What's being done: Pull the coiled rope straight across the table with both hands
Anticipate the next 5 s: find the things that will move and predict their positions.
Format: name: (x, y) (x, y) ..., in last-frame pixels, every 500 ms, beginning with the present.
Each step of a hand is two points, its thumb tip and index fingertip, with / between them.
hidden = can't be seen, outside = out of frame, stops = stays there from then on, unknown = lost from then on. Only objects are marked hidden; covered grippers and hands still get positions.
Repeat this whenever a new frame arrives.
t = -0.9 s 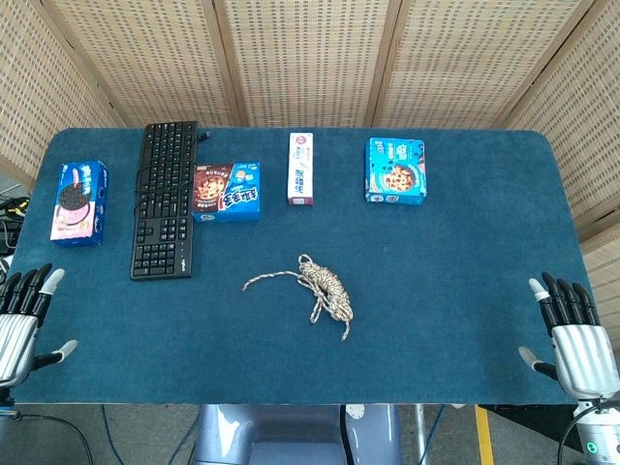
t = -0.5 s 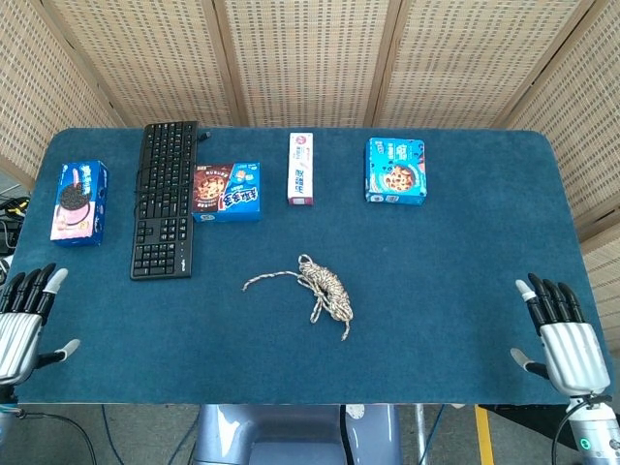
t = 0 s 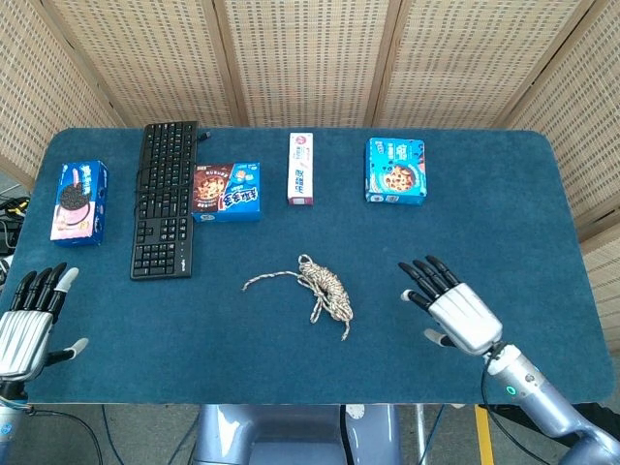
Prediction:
left robot hand: (86, 341)/(76, 270) (90, 342)/(82, 271) (93, 343)/(87, 272) (95, 343)/(90, 272) (96, 343)/(91, 273) (97, 344)/(93, 273) (97, 344)/(94, 274) (105, 339)/(104, 270) (144, 317)/(151, 261) (210, 292)/(217, 261) (239, 290)/(247, 265)
right robot hand: (426, 332)/(404, 295) (368, 336)/(354, 315) (335, 339)/(326, 327) (340, 339)/(333, 329) (343, 338)/(340, 330) (344, 336)/(343, 330) (345, 335)/(345, 330) (351, 328)/(350, 323) (361, 320)/(359, 314) stops

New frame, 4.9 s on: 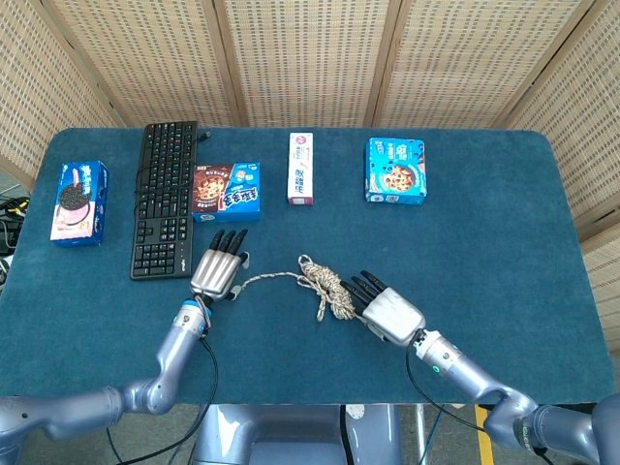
coiled beige rope: (325, 288) (325, 288) (325, 288) (325, 288) (325, 288) (325, 288) (326, 288) (326, 287) (324, 282) (325, 271) (329, 275)
left robot hand: (238, 290)/(246, 264) (243, 292)/(250, 268) (247, 294)/(254, 271) (249, 293)/(257, 271) (246, 286)/(253, 268) (249, 281)/(252, 274) (248, 282)/(251, 275) (245, 276)/(247, 270) (219, 257)/(222, 251) (179, 244)/(182, 239) (165, 242)/(168, 237)
right robot hand: (364, 323)/(361, 317) (363, 322)/(361, 316) (363, 321)/(360, 316) (363, 321)/(360, 315) (363, 321)/(360, 315) (364, 320)/(361, 314) (365, 318)/(362, 312) (368, 312)/(365, 306) (394, 299)/(392, 293) (445, 292)/(442, 284) (466, 291)/(464, 284)

